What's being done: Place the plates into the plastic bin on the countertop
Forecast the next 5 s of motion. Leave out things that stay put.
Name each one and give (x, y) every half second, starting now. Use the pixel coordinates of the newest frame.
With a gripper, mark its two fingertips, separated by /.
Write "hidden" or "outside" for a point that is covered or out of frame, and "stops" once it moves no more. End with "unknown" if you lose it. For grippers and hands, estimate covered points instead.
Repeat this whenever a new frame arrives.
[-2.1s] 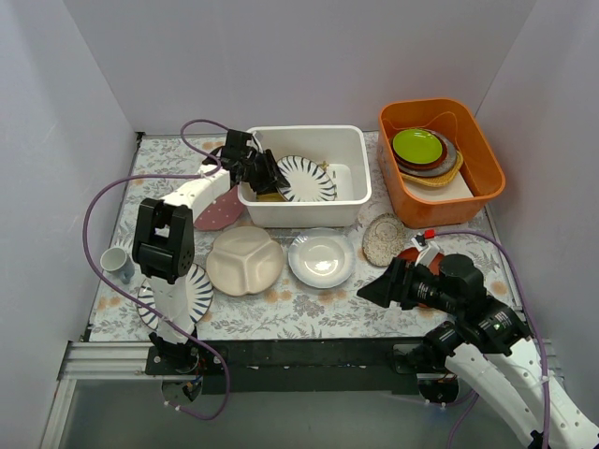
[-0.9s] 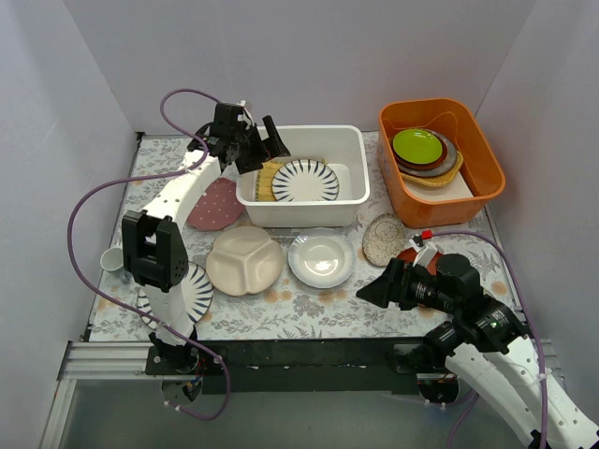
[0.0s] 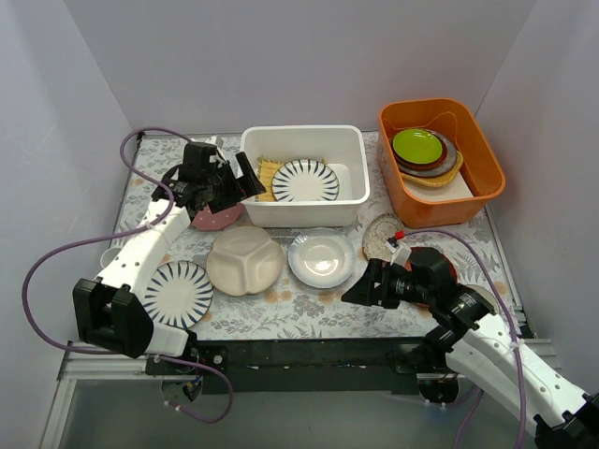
large blue-striped white plate: (175, 296) (175, 296) (175, 296) (175, 296) (175, 296) (172, 296) (170, 300) (167, 305) (167, 305) (166, 306) (163, 310)
robot's left gripper: (236, 203)/(265, 189) (222, 203)/(249, 187) (194, 215)/(215, 194) (187, 220)/(205, 196) (182, 212)/(201, 189) (183, 211)/(202, 188) (185, 209)/(204, 187) (187, 207)/(205, 186) (189, 209)/(206, 188) (190, 209)/(207, 189) (193, 205)/(208, 185)
robot's right gripper: (342, 297)/(360, 299) (309, 320)/(329, 317) (251, 315)/(272, 309) (226, 314)/(246, 309) (210, 316)/(227, 314) (197, 313)/(210, 311) (201, 309)/(206, 308) (204, 302)/(204, 302) (201, 304)/(207, 302) (193, 308)/(203, 305) (195, 302)/(196, 302)

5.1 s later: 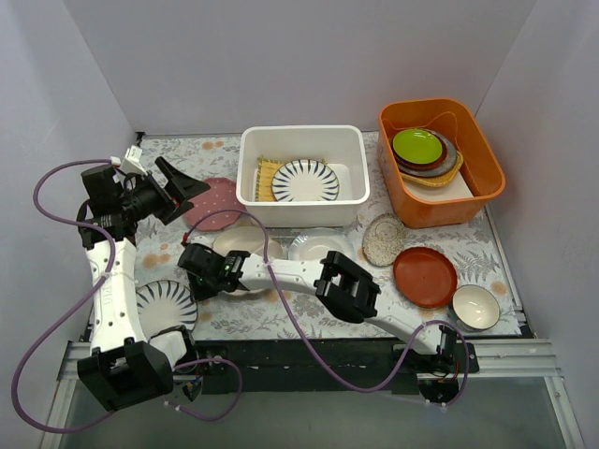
large blue-striped white plate: (163, 311) (173, 308) (179, 306) (186, 304) (195, 304) (201, 304) (210, 301) (236, 304) (255, 306) (269, 307) (272, 307)
robot's left gripper: (193, 204)/(209, 185) (195, 206)/(210, 187) (195, 212)/(211, 194) (193, 231)/(211, 211) (195, 247)/(205, 234) (206, 266)/(207, 265) (209, 270)/(210, 269) (209, 268)/(210, 267) (212, 268)/(213, 267) (217, 265)/(218, 264) (233, 283)/(234, 282)
robot's right gripper: (196, 298)/(196, 298) (207, 289)/(207, 289) (214, 285)/(214, 285) (218, 281)/(218, 281) (225, 277)/(225, 277) (232, 277)/(232, 277) (237, 273)/(237, 273) (267, 279)/(267, 279) (301, 284)/(301, 284) (308, 286)/(308, 286) (306, 287)/(306, 287)

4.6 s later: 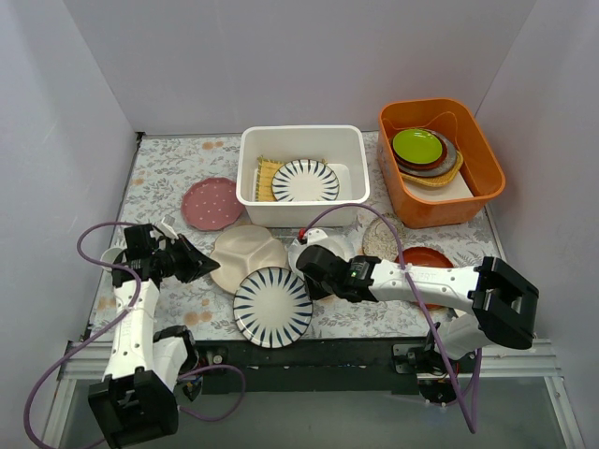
large blue-striped white plate: (272, 307) (272, 307) (271, 308) (272, 308) (272, 309) (273, 310) (272, 311) (271, 311) (274, 312) (283, 312) (300, 303)
robot's left gripper: (218, 265)/(219, 264) (236, 286)/(237, 286) (243, 307)/(244, 306) (240, 320)/(242, 320) (245, 327)/(247, 326) (246, 329)/(248, 328) (246, 330)/(248, 330) (245, 331)/(247, 331) (249, 315)/(254, 314) (250, 285)/(280, 279) (247, 266)/(283, 258)
robot's right gripper: (308, 287)/(308, 287) (306, 287)/(306, 287) (306, 288)/(306, 288) (305, 288)/(306, 288) (305, 291)/(311, 289) (308, 304)/(324, 299) (297, 311)/(313, 306) (294, 310)/(296, 309) (296, 309)/(298, 309) (305, 309)/(307, 309) (322, 302)/(324, 301)

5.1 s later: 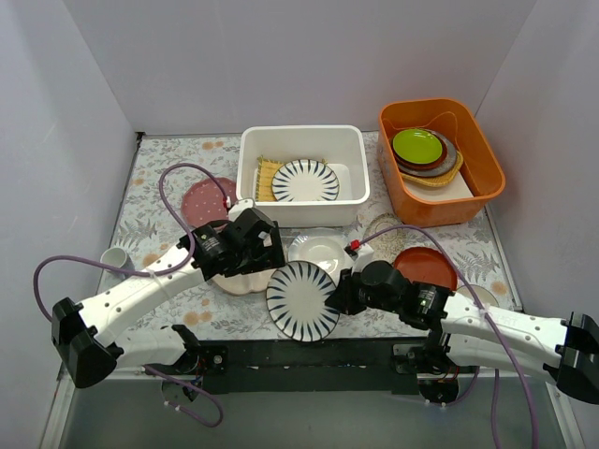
large blue-striped white plate: (303, 300) (310, 282) (310, 261) (305, 231) (306, 188) (309, 157) (301, 160) (299, 171) (298, 178) (297, 183) (300, 184)
robot's left gripper: (245, 267)/(282, 260) (238, 272)/(274, 263) (224, 280)/(259, 268) (223, 286)/(258, 275) (222, 294)/(256, 283) stops
robot's right gripper: (326, 300)/(328, 299) (332, 283)/(335, 282) (335, 259)/(338, 258) (327, 235)/(330, 235) (332, 192)/(335, 191) (332, 158)/(334, 159) (323, 165)/(325, 166) (322, 176)/(324, 176) (318, 185)/(320, 185) (318, 189)/(325, 192) (313, 194)/(332, 200)

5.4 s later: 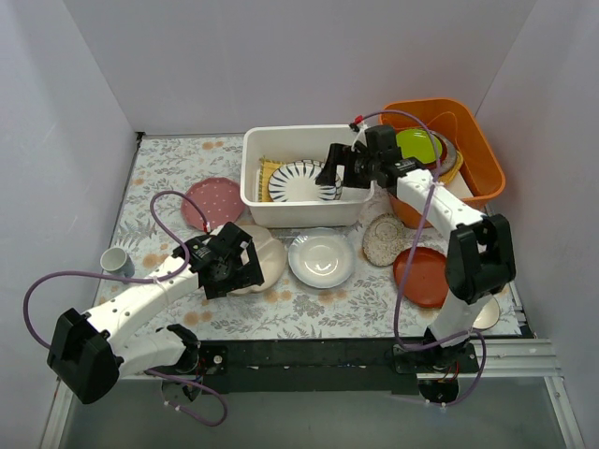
robot's left gripper: (225, 293)/(259, 283) (227, 291)/(261, 281) (240, 282)/(273, 273) (266, 269)/(297, 262) (304, 272)/(335, 270) (302, 268)/(334, 264) (250, 246)/(280, 233) (211, 234)/(235, 213) (197, 240)/(213, 215) (197, 232)/(207, 215) (198, 229)/(202, 223)
robot's right gripper: (318, 181)/(342, 183) (353, 163)/(381, 160) (379, 203)/(409, 201) (369, 255)/(396, 255) (371, 271)/(398, 272) (361, 283)/(385, 287) (354, 282)/(374, 286) stops

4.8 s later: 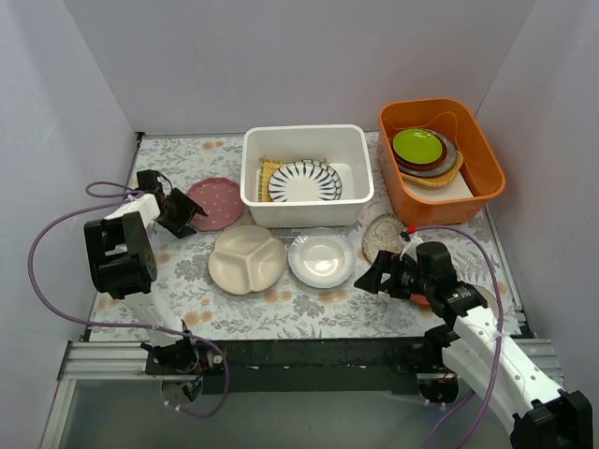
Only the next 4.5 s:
pink polka-dot plate: (214, 204) (215, 202) (217, 202) (208, 203) (200, 202) (190, 182) (187, 171) (190, 166) (194, 159) (205, 152)
robot's left gripper: (196, 231)/(205, 216) (198, 228)/(201, 224) (198, 225)/(199, 223) (189, 226)/(190, 224) (181, 226)/(182, 224) (170, 204)/(171, 202) (169, 200)/(170, 198) (169, 195)/(171, 193) (171, 186)/(173, 183) (187, 177)/(188, 175)

